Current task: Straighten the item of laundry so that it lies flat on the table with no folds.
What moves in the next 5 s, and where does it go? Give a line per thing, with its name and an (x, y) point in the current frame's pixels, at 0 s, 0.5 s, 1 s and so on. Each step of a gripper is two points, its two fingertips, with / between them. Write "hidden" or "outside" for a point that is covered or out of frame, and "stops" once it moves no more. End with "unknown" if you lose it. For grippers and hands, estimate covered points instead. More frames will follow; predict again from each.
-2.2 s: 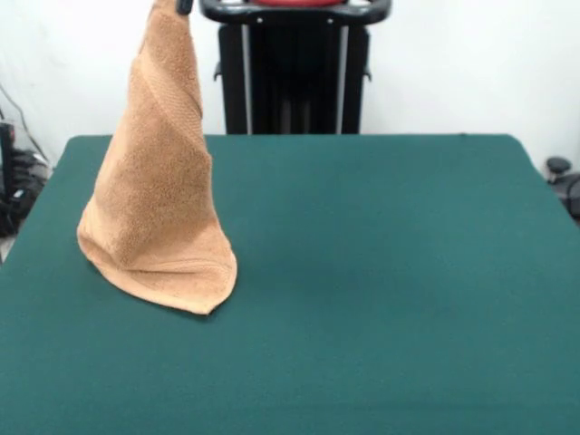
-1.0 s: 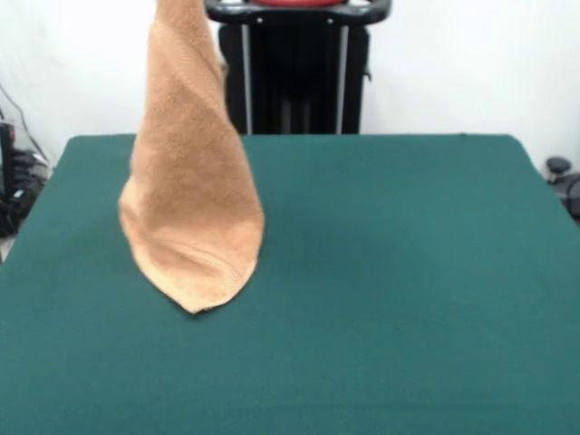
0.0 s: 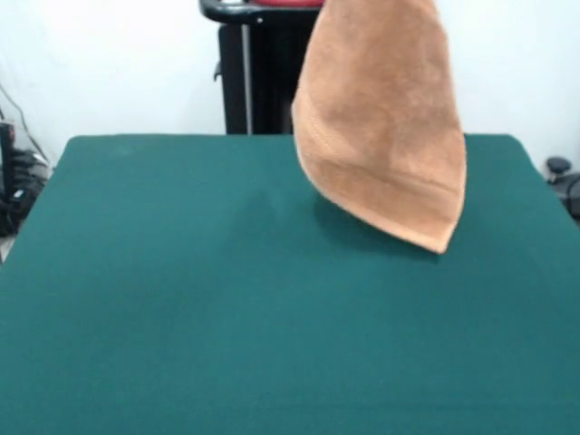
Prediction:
orange towel: (382, 101) (389, 80) (423, 91) (434, 101) (428, 115) (433, 134) (429, 140) (419, 146) (392, 155) (335, 165) (302, 173)
gripper: outside outside outside outside outside outside outside outside outside (263, 31)/(263, 31) (182, 103)/(182, 103)

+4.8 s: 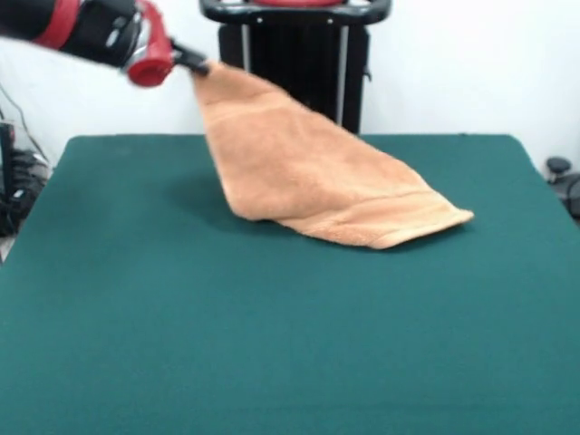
orange towel: (306, 167) (295, 183) (298, 183) (298, 177) (299, 185) (294, 191) (296, 197) (291, 201) (269, 207) (251, 222) (246, 231)
gripper: (231, 48)/(231, 48) (178, 110)/(178, 110) (180, 135)/(180, 135) (202, 94)/(202, 94) (219, 116)/(219, 116) (196, 139)/(196, 139) (187, 163)/(187, 163) (173, 194)/(173, 194) (152, 192)/(152, 192) (119, 231)/(119, 231) (111, 261)/(111, 261)

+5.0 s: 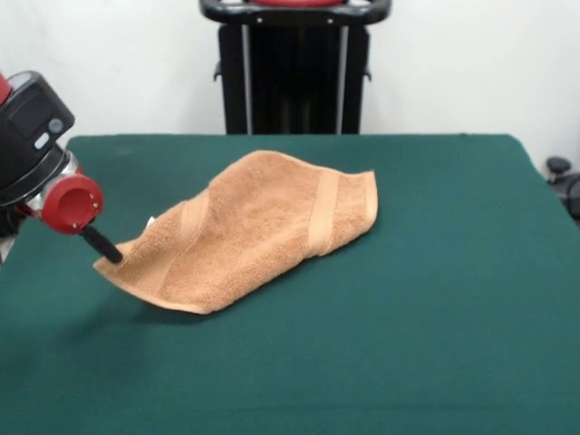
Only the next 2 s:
orange towel: (246, 231) (246, 216) (250, 196) (259, 178) (284, 152)
gripper: (114, 261)/(114, 261) (110, 185)/(110, 185) (133, 108)/(133, 108) (195, 34)/(195, 34) outside

